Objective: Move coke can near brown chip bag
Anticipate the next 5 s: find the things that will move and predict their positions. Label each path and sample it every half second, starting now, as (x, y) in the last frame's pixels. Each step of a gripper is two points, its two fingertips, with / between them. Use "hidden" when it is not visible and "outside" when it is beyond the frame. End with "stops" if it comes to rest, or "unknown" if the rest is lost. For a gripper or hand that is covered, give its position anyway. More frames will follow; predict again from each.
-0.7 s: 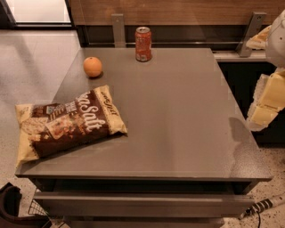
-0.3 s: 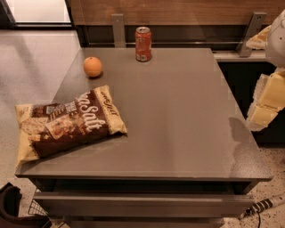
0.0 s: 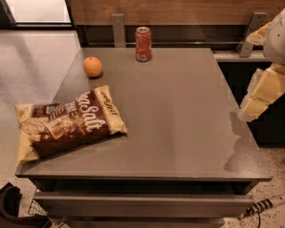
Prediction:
robot gripper with cream fingers: (243, 117)/(248, 39) (218, 82)/(243, 22) (200, 61)/(234, 14) (190, 52)/(226, 12) (189, 52)/(225, 12) (174, 42)/(209, 12) (159, 33)/(193, 12) (148, 33)/(181, 14) (138, 35)/(170, 17) (130, 38)/(161, 22) (125, 40)/(151, 27)

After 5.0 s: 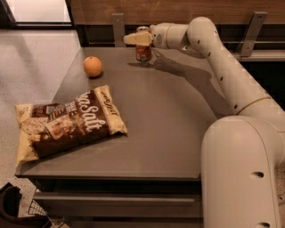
red coke can: (143, 44) (141, 44) (139, 45) (145, 40) (151, 36) (159, 31) (170, 33) (176, 42) (176, 59) (168, 82) (159, 98)
robot gripper with cream fingers: (125, 40)/(151, 27) (127, 39)/(142, 29) (128, 37)/(133, 31) (134, 32)/(138, 26) (139, 27)/(144, 21) (147, 23)/(152, 16) (158, 23)/(163, 16) (164, 31)/(170, 23) (163, 49)/(169, 41) (156, 76)/(161, 65) (148, 94)/(153, 82)

